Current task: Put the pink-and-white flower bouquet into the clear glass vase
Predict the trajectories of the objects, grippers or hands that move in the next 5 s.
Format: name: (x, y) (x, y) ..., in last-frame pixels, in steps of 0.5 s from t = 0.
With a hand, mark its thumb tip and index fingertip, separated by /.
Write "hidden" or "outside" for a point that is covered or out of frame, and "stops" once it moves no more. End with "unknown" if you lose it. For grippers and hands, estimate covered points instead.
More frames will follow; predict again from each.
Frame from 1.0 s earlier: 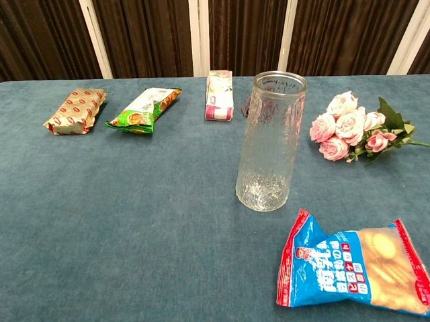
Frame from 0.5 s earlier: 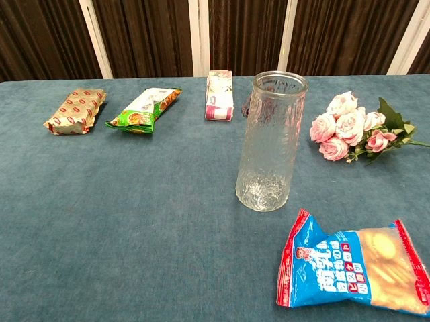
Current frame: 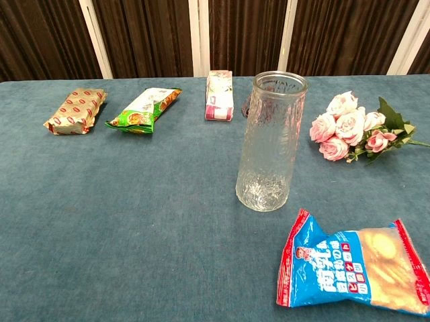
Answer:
pink-and-white flower bouquet: (363, 130) (363, 130) (363, 130) (363, 130) (363, 130) (363, 131) (366, 131) (370, 95) (382, 9) hidden (301, 5)
five-fingered robot hand: outside outside outside (412, 138)/(389, 84) (378, 140)/(362, 91) (351, 149)/(344, 103) (352, 140)/(347, 100) (358, 101)/(359, 67) outside outside outside

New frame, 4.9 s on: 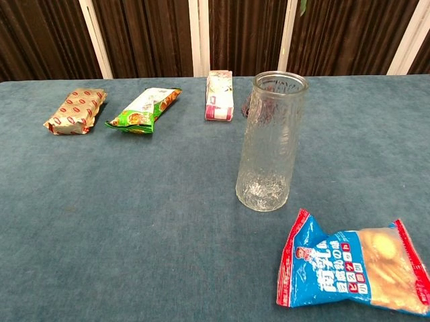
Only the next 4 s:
pink-and-white flower bouquet: (304, 4) (291, 10) (285, 13) (288, 11) (291, 18) (285, 37) (280, 44) (286, 44) (292, 44)
five-fingered robot hand: outside outside outside outside (276, 0)/(282, 1) (262, 1)/(269, 7) (266, 3)/(270, 12) (331, 0)/(317, 8) (417, 0)/(401, 3)

